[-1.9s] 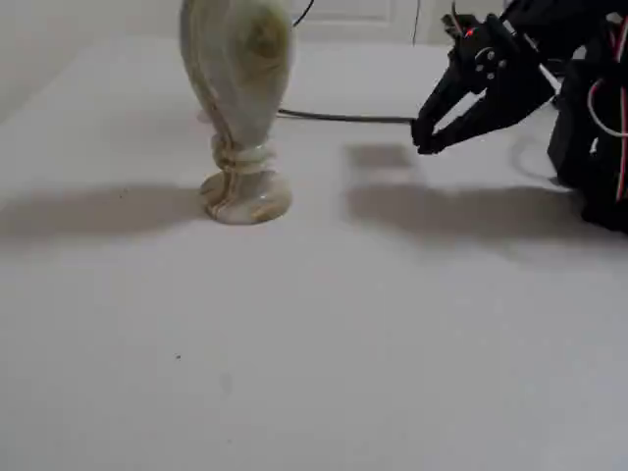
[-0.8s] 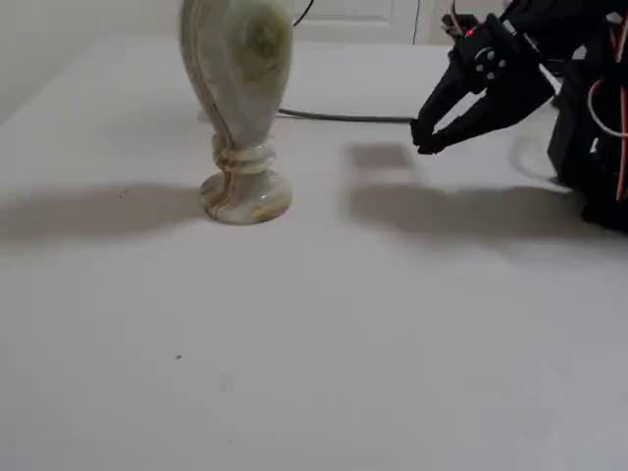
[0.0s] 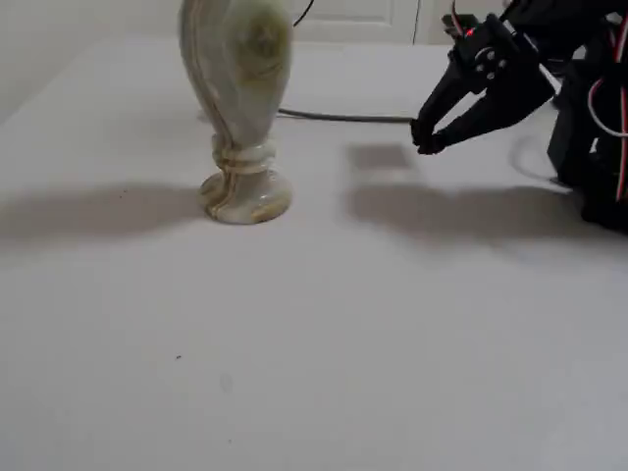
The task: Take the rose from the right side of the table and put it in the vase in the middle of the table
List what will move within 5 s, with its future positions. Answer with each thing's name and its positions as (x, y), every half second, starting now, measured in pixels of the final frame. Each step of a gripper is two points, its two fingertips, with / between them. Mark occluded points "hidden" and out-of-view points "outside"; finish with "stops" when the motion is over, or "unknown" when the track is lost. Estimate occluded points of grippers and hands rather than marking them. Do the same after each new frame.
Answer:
rose with green stem: (300, 115) (300, 115) (300, 115) (301, 115) (302, 117) (304, 118) (299, 96) hidden hidden hidden hidden
black robot gripper: (416, 140)/(421, 150) (370, 86)/(390, 122) (314, 32)/(339, 63) (278, 19)/(304, 43) (273, 68)/(291, 83) (269, 117)/(278, 123) (265, 95)/(273, 99) outside outside outside outside

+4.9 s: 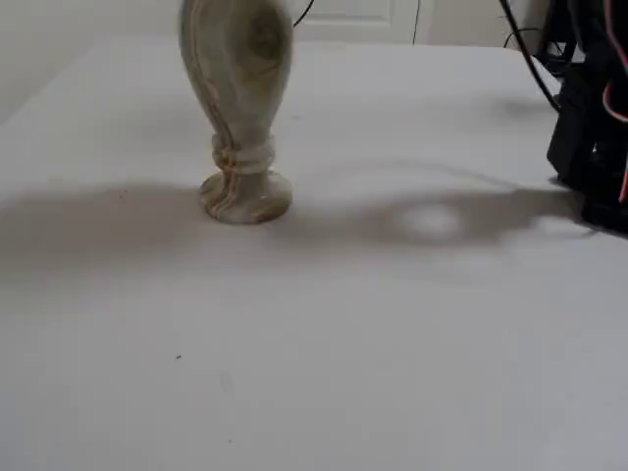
black robot gripper: outside outside outside outside outside (424, 122)/(429, 132) (424, 131)/(430, 141) (425, 144)/(431, 154) stops

